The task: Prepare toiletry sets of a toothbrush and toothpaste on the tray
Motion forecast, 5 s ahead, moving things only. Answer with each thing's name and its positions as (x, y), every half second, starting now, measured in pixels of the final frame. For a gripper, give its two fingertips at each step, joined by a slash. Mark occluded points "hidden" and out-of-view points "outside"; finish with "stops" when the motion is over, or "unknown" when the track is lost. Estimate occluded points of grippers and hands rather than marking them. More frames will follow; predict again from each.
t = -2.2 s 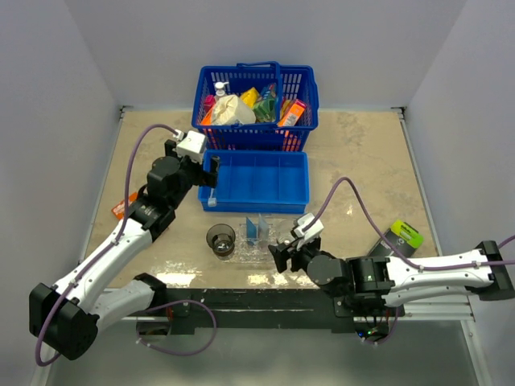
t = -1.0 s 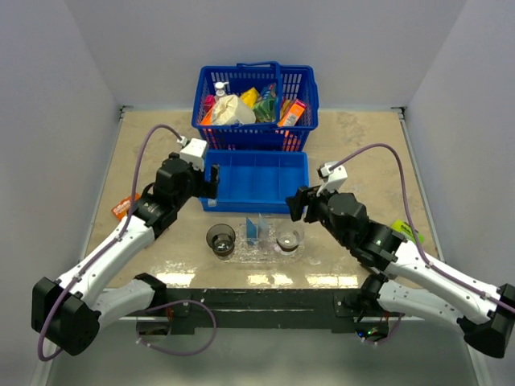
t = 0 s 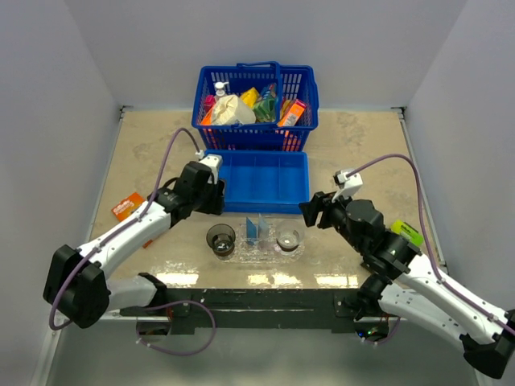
light blue wrapped toothbrush: hidden hidden hidden (215, 187) (213, 196) (212, 205) (213, 215) (221, 228) (226, 241) (228, 246) (230, 246)
robot's left gripper: (207, 202)/(223, 205) (208, 201)/(219, 203) (209, 200)/(215, 201) (206, 199)/(212, 201) (200, 208)/(207, 210) (194, 216)/(200, 218) (195, 225)/(201, 228) (202, 240)/(208, 242) (202, 251)/(207, 254) stops

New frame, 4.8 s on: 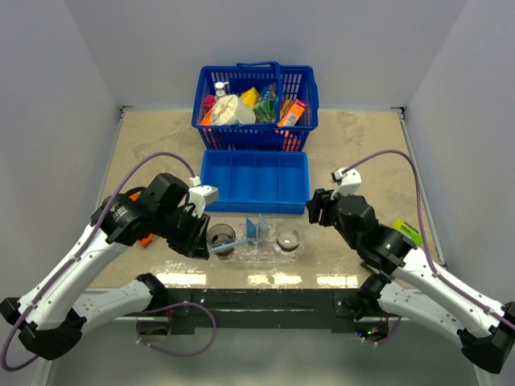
robot's left gripper: (203, 253)/(209, 256) (206, 253)/(211, 256) (209, 251)/(214, 254) (211, 252)/(217, 255) (214, 251)/(219, 255) (218, 249)/(223, 253) (221, 249)/(226, 253) (223, 248)/(228, 252) stops

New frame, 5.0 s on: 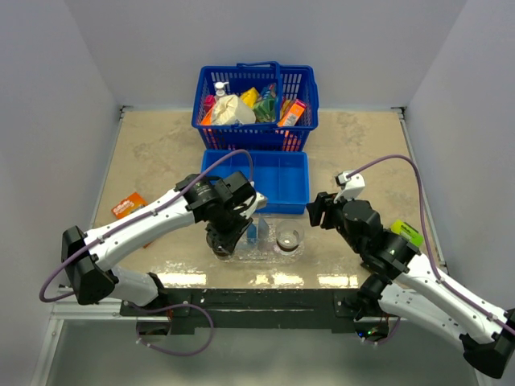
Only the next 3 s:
robot's left gripper: (227, 248)/(232, 252) (228, 247)/(233, 251) (224, 243)/(235, 252) (218, 235)/(239, 253) (218, 200)/(244, 217) (172, 170)/(201, 171) (149, 164)/(179, 163)
robot's right gripper: (307, 204)/(325, 201) (307, 204)/(325, 201) (306, 204)/(326, 201) (302, 205)/(329, 200) (292, 205)/(319, 199) (310, 179)/(337, 181) (347, 169)/(378, 174)

